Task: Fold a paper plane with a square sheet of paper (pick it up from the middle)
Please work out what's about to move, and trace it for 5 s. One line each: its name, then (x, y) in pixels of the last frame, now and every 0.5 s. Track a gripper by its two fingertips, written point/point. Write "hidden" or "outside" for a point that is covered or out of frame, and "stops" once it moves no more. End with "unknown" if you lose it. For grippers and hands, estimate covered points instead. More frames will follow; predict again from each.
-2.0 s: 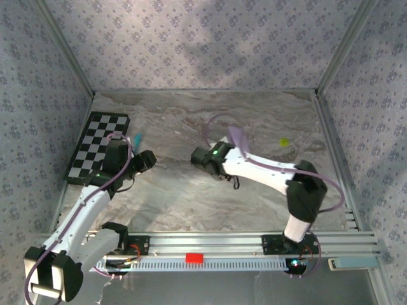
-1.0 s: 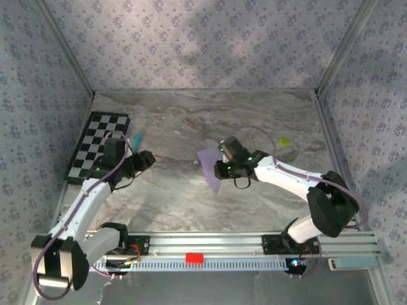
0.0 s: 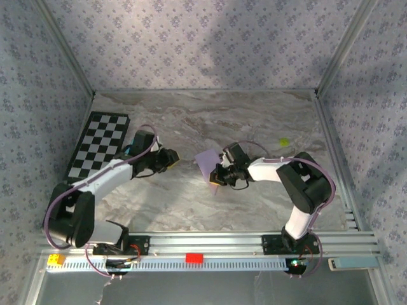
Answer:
purple folded paper: (211, 167) (212, 168) (216, 171) (216, 171) (217, 171) (218, 171) (218, 172) stops
robot's left gripper: (175, 162)/(179, 159) (185, 161)/(188, 159) (190, 161)/(193, 159) (200, 159)/(203, 157) (212, 163)/(213, 162) (212, 168)/(213, 168) (212, 169)/(212, 169) (211, 169)/(212, 169) (209, 166)/(211, 165) (208, 165)/(210, 164) (208, 168)/(209, 167)
robot's right gripper: (210, 181)/(210, 181) (209, 182)/(209, 182) (213, 184)/(213, 184) (213, 184)/(213, 184) (213, 184)/(213, 184) (212, 181)/(215, 183) (219, 177)/(221, 179) (214, 180)/(215, 181) (215, 184)/(215, 184) (215, 184)/(215, 184) (220, 174)/(224, 177)

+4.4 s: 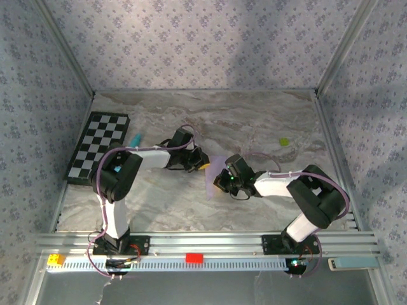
purple folded paper: (216, 174) (216, 174) (216, 174) (216, 174) (217, 174) (217, 173) (217, 173) (217, 173) (223, 170) stops
robot's left gripper: (208, 165)/(209, 164) (208, 167)/(209, 167) (208, 168)/(208, 167) (208, 168)/(208, 167) (208, 168)/(208, 167) (208, 168)/(208, 167) (208, 168)/(208, 167) (206, 167)/(210, 165) (205, 166)/(210, 165) (209, 181)/(217, 184) (210, 182)/(218, 186)
robot's right gripper: (215, 184)/(215, 184) (216, 177)/(220, 180) (225, 173)/(230, 177) (226, 174)/(231, 178) (223, 167)/(226, 170) (222, 166)/(225, 168) (222, 167)/(224, 168) (223, 168)/(223, 168) (230, 168)/(230, 168) stops

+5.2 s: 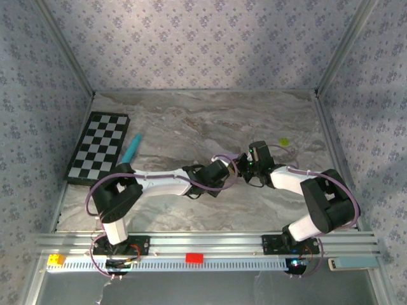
robot's left gripper: (211, 181)/(218, 185) (210, 183)/(215, 186) (212, 184)/(213, 184) (215, 185)/(215, 185) (216, 184)/(216, 184) stops
robot's right gripper: (228, 166)/(228, 166) (228, 166)/(228, 166) (228, 166)/(229, 166) (239, 161)/(242, 166) (246, 166)/(249, 171) (236, 171)/(239, 174) (224, 170)/(226, 171) (220, 168)/(221, 168) stops

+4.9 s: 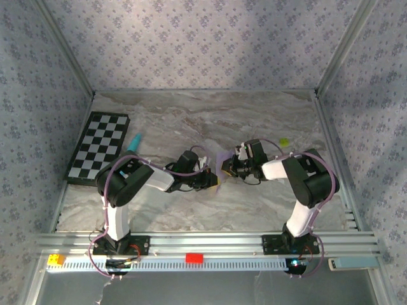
robot's left gripper: (219, 183)/(219, 183) (218, 183)/(219, 183) (217, 186)/(218, 185) (215, 188)/(215, 188) (214, 188)/(215, 188) (213, 190)/(214, 189) (212, 191)/(212, 191) (206, 192)/(208, 191) (221, 178)/(221, 178) (220, 179)/(221, 179) (218, 183)/(218, 183)

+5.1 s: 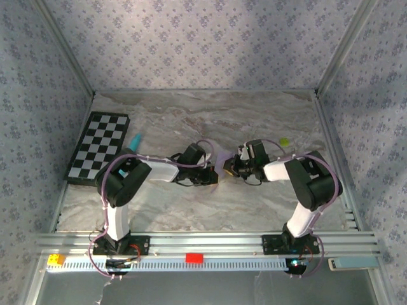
robot's right gripper: (222, 167)/(224, 168) (217, 165)/(218, 165) (222, 167)/(223, 168) (233, 159)/(234, 160) (224, 158)/(225, 158) (227, 157)/(228, 158) (235, 151)/(236, 152) (232, 143)/(232, 144) (217, 172)/(217, 172) stops

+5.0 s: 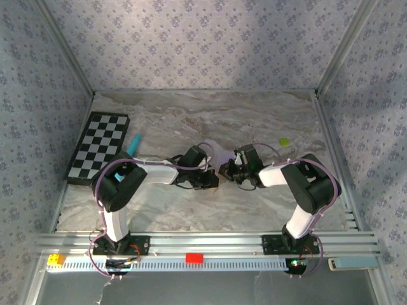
robot's left gripper: (218, 186)/(219, 186) (219, 187)/(220, 186) (219, 187)/(219, 187) (214, 191)/(214, 191) (209, 192)/(209, 192) (222, 183)/(222, 183) (214, 193)/(214, 193) (214, 190)/(214, 190) (221, 180)/(221, 180) (218, 184)/(218, 184) (218, 184)/(218, 184)
robot's right gripper: (219, 172)/(219, 172) (219, 172)/(219, 172) (219, 172)/(219, 172) (219, 172)/(219, 172) (220, 171)/(220, 171) (220, 171)/(220, 171) (220, 171)/(220, 172) (220, 171)/(220, 171) (220, 171)/(220, 171) (220, 171)/(221, 171) (222, 161)/(222, 161)

